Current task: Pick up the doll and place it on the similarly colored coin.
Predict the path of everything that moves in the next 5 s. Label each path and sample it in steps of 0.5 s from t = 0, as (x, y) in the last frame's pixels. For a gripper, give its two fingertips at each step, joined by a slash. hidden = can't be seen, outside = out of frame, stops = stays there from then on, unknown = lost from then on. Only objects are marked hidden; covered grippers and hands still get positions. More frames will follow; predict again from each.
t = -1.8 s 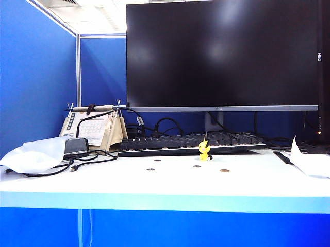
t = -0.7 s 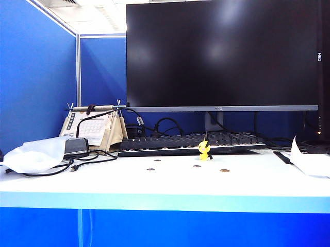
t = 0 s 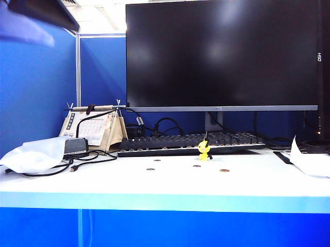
robot's left gripper: (52, 36)/(76, 26) (64, 101)/(91, 101) (72, 95)/(99, 95) (73, 87)/(109, 83) (76, 94)/(111, 88) (80, 101)/(114, 94) (75, 106)/(110, 100) (75, 107)/(110, 100) (77, 104)/(112, 96) stops
robot's right gripper: outside outside outside (323, 77)/outside (259, 56)/(293, 71) (203, 102)/(234, 104) (194, 108)/(222, 110) (195, 136)/(221, 137) (190, 149)/(216, 152) (187, 142)/(212, 145) (194, 150)/(207, 151)

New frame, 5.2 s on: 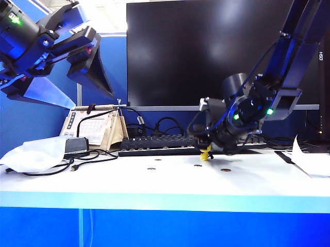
small yellow Pichu doll: (205, 149) (205, 149) (205, 148) (205, 141) (209, 127) (224, 122) (235, 143) (226, 146) (226, 149) (226, 153) (227, 159)
robot's left gripper: (76, 105)/(112, 96) (76, 105)/(112, 96) (76, 105)/(112, 96) (75, 106)/(111, 98) (74, 109)/(110, 101) (74, 109)/(110, 100) (74, 109)/(110, 101) (75, 108)/(111, 100) (76, 108)/(112, 100) (81, 109)/(116, 101) (82, 109)/(117, 101)
robot's right gripper: (194, 149)/(207, 150) (195, 144)/(206, 146) (196, 150)/(206, 151) (197, 149)/(205, 150) (197, 130)/(205, 131) (213, 116)/(222, 118) (226, 141)/(235, 143) (214, 147)/(223, 149) (216, 154)/(225, 156) (218, 155)/(227, 156) (215, 163)/(232, 165)

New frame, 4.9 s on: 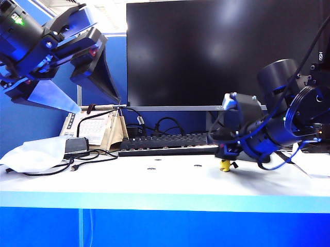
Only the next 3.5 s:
small yellow Pichu doll: (226, 157) (229, 163) stops
robot's left gripper: (82, 109)/(117, 101) (81, 110)/(117, 101) (81, 110)/(117, 102) (81, 110)/(117, 102) (80, 109)/(115, 102) outside/(36, 16) outside outside
robot's right gripper: (217, 157)/(227, 158) (214, 165)/(234, 168) (214, 166)/(238, 169) (213, 102)/(243, 109) (294, 78)/(317, 83) outside outside outside

